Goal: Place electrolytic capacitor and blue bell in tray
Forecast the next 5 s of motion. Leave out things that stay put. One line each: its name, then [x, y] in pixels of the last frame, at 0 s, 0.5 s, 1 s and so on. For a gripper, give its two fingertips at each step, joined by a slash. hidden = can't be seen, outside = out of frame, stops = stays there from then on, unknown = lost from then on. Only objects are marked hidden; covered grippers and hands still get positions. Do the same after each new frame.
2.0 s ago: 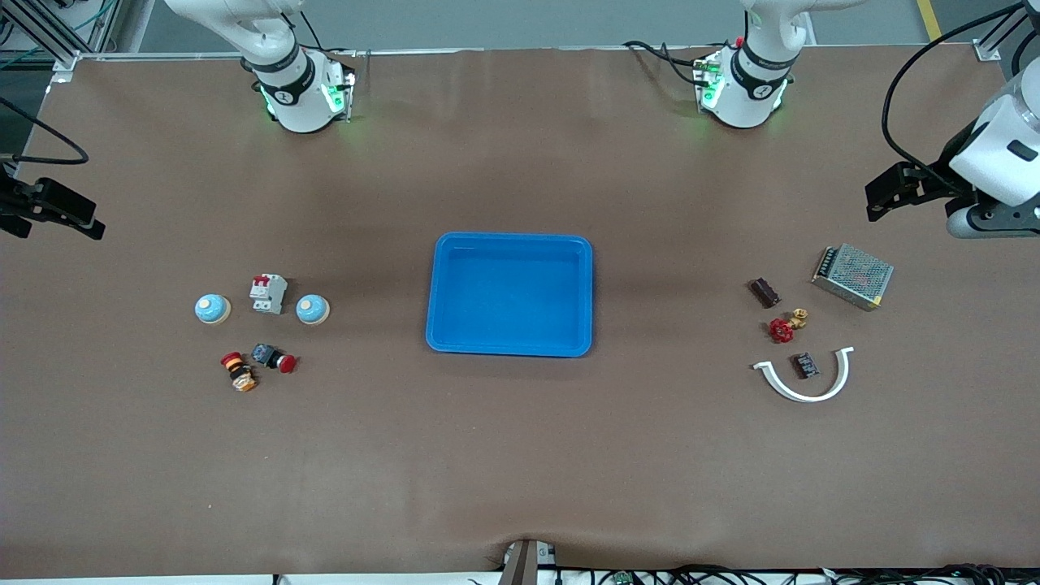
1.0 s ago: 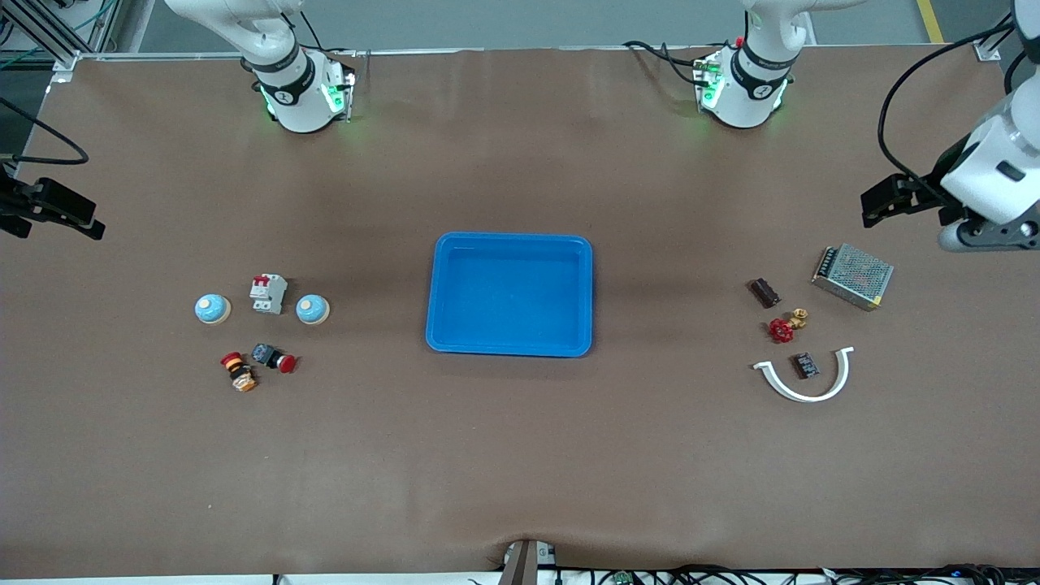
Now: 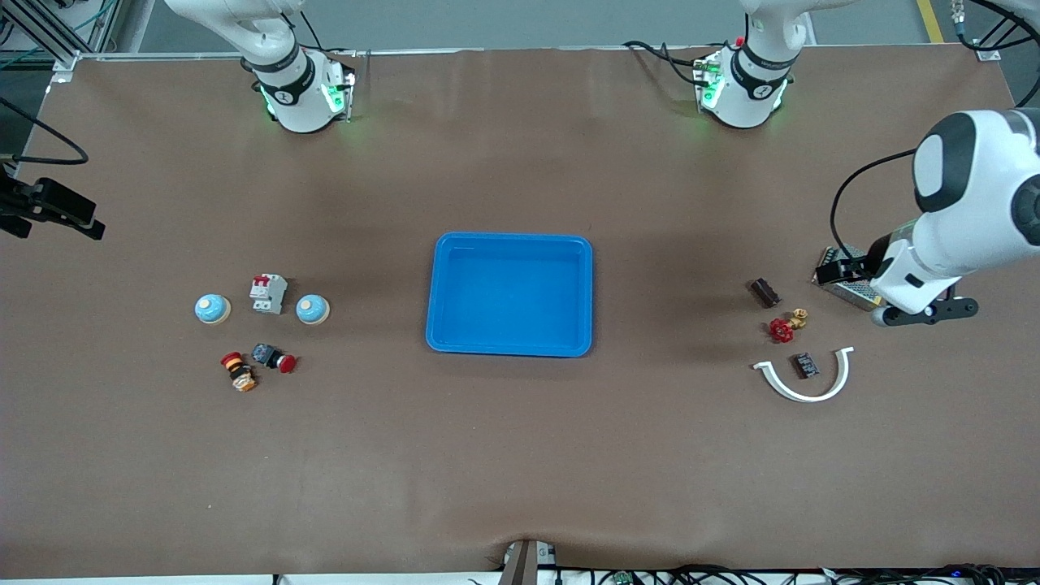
robot's left gripper: [823, 280]/[874, 273] [778, 280]/[822, 267] [761, 281]/[801, 266] [748, 292]/[783, 275] [745, 297]/[768, 284] [749, 301]/[762, 294] [704, 305]/[717, 297] [625, 300]/[638, 290] [566, 289]/[577, 278] [553, 287]/[561, 275] [542, 300]/[560, 274]
robot's right gripper: [32, 232]/[100, 233] [33, 232]/[100, 233] [47, 245]/[114, 242] [56, 277]/[115, 268] [108, 283]/[158, 273] [133, 298]/[179, 284] [157, 306]/[201, 293] [170, 314]/[212, 301] [180, 314]/[221, 301] [188, 316]/[228, 303] [188, 318]/[229, 304]

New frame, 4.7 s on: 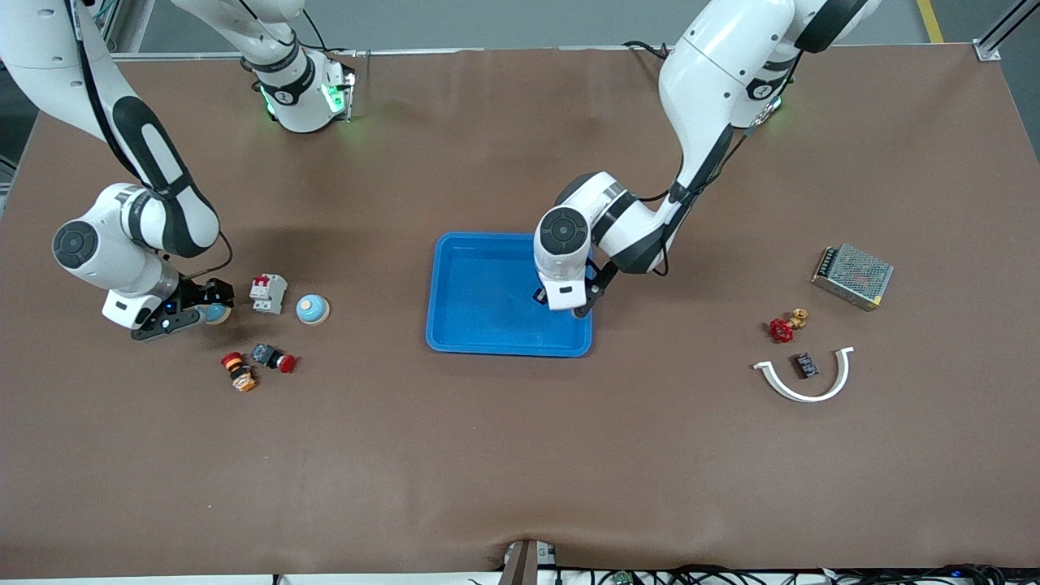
light blue bell: [214, 309] [213, 310] [211, 312] [199, 313] [205, 304] [270, 285] [363, 268] [431, 267] [461, 272] [472, 274] [473, 275]
robot's left gripper: [551, 290]/[560, 277] [540, 311]/[562, 277] [614, 345]/[636, 305] [708, 361]/[737, 325] [755, 362]/[785, 332] [795, 360]/[822, 340] [791, 364]/[811, 350] [792, 366]/[812, 353] [795, 365]/[808, 357] [796, 368]/[809, 360] [773, 362]/[787, 353]
robot's right gripper: [188, 317]/[229, 304] [189, 318]/[229, 304] [197, 317]/[225, 308] [190, 318]/[218, 308] [170, 312]/[203, 303] [262, 281]/[298, 281] [348, 264]/[381, 271] [424, 258]/[454, 266] [443, 265]/[471, 273] [457, 268]/[485, 275] [458, 270]/[485, 277]

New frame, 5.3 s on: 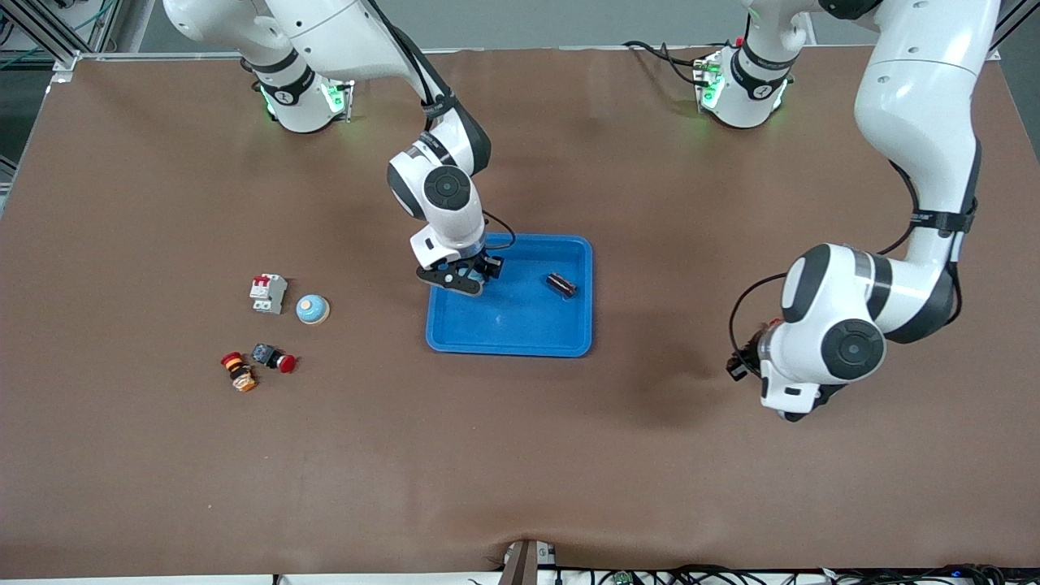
robot's left gripper: [737, 356]/[750, 346] [682, 342]/[694, 330] [620, 326]/[631, 314] [565, 321]/[574, 308] [541, 319]/[550, 306] [545, 320]/[553, 309] [541, 334]/[561, 305] [556, 353]/[585, 320] [609, 366]/[648, 337] [688, 374]/[734, 346] [760, 351]/[815, 328]
robot's right gripper: [460, 269]/[487, 277] [456, 267]/[492, 277] [441, 256]/[482, 266] [359, 266]/[407, 270] [272, 301]/[322, 295] [235, 318]/[284, 311] [258, 318]/[303, 312] [275, 319]/[318, 314] [282, 320]/[324, 315] [287, 321]/[328, 315] [295, 316]/[335, 310]

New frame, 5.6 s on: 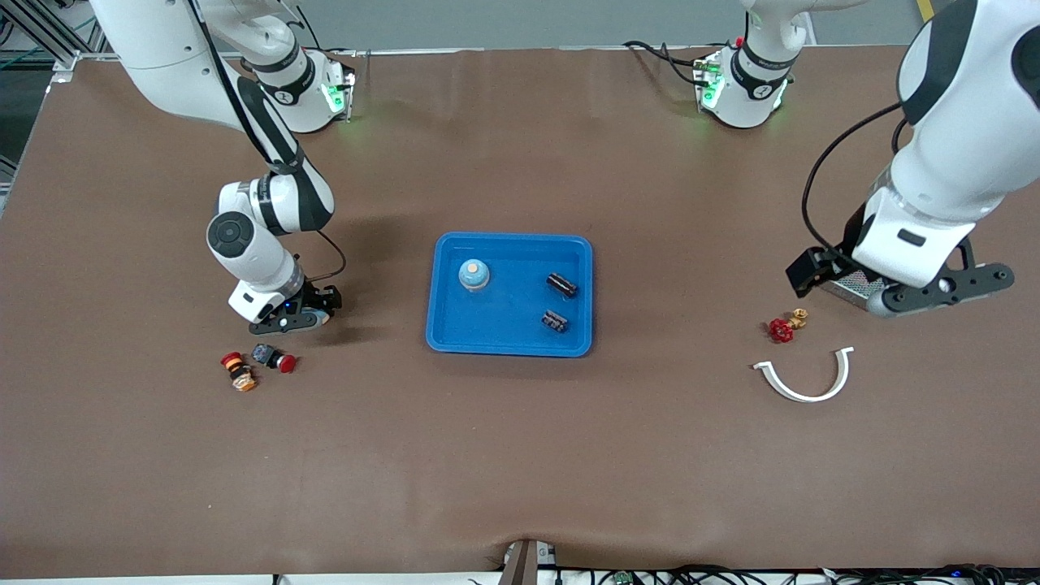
light blue bell: [315, 310] [315, 310] [322, 305] [379, 303] [426, 307] [448, 311] [458, 313] [466, 314] stops
robot's left gripper: [800, 293]/[863, 278] [830, 247]/[897, 240] [835, 201]/[903, 198] [837, 194]/[904, 193] [840, 192]/[906, 192] [868, 186]/[936, 185] [881, 186]/[948, 184] stops
robot's right gripper: [301, 317]/[331, 312] [301, 317]/[330, 313] [307, 309]/[337, 308] [367, 300]/[398, 306] [411, 307]/[440, 315] [443, 309]/[471, 318] [452, 311]/[479, 319] [454, 312]/[481, 320] [447, 311]/[486, 322] [430, 288]/[474, 299] [376, 245]/[426, 252]

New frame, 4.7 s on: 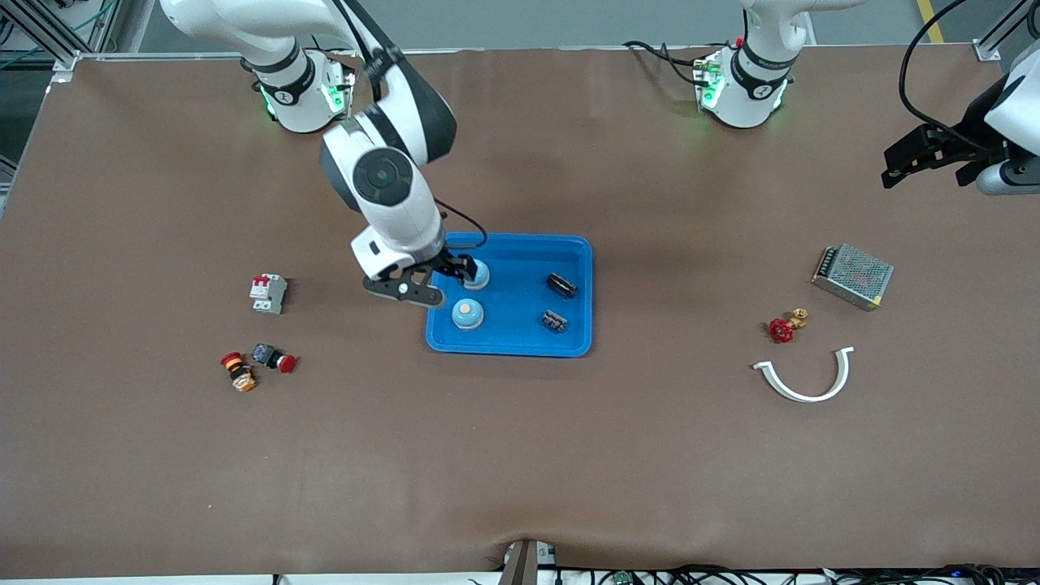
robot's right gripper: [416, 270]/[462, 280] [332, 225]/[386, 228] [221, 193]/[280, 189] [85, 209]/[147, 206] [38, 259]/[105, 259] [39, 269]/[106, 269] [25, 265]/[95, 265] [39, 228]/[106, 228] stops

